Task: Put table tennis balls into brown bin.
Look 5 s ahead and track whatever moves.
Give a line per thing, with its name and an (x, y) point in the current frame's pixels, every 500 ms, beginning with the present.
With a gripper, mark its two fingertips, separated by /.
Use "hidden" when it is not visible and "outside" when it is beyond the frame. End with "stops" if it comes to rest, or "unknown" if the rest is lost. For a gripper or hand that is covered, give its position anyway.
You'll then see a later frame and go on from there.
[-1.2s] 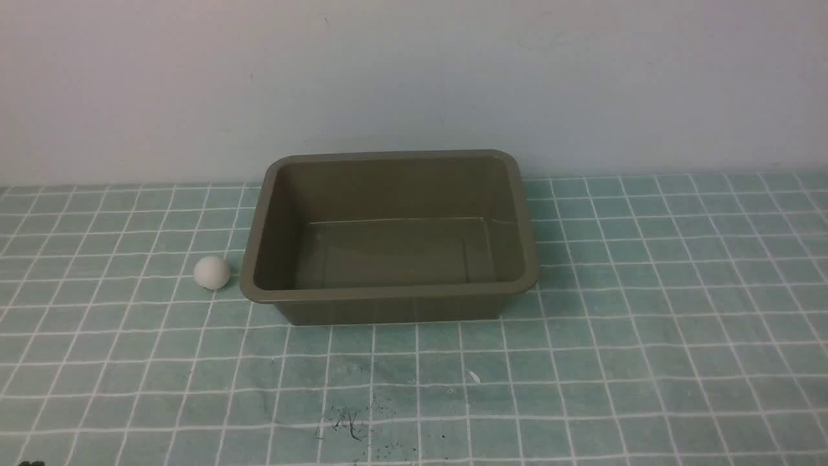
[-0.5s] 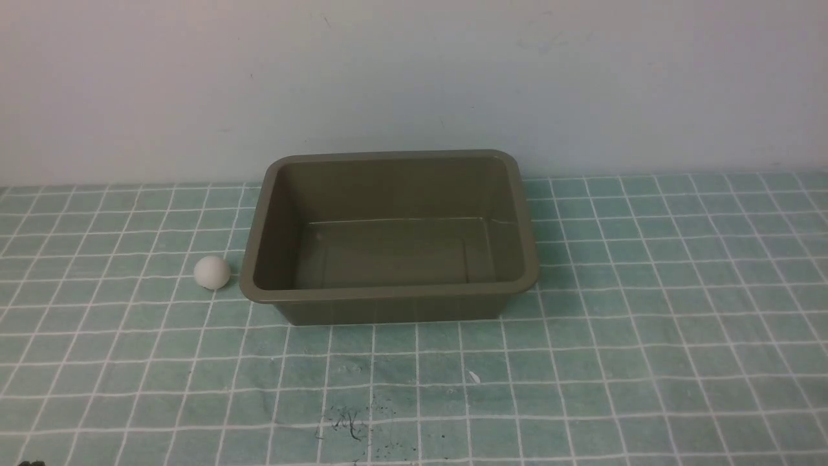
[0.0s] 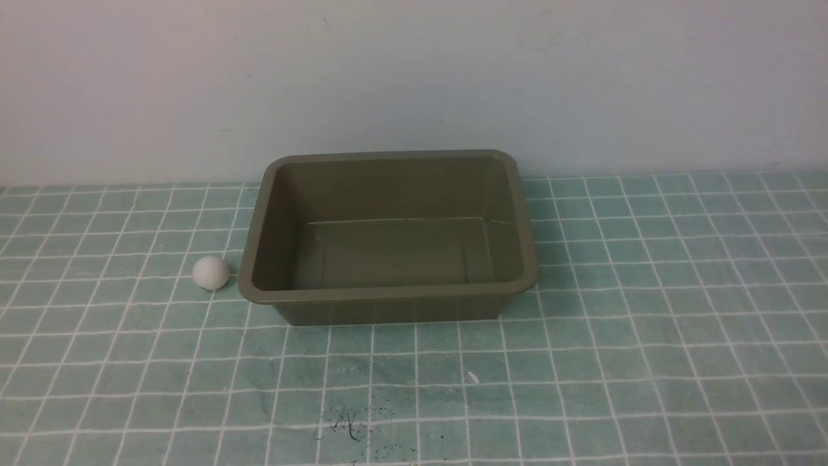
white table tennis ball: (212, 272) (212, 272) (212, 272) (207, 272) (200, 273) (256, 193) (336, 251) (385, 264) (427, 256) (454, 246) (453, 246)
robot's left gripper: outside (92, 292)/(92, 292) (179, 251)/(179, 251) (179, 241)/(217, 241) (190, 272)/(226, 272) (233, 173)/(264, 174) (280, 136)/(311, 137) outside outside outside outside

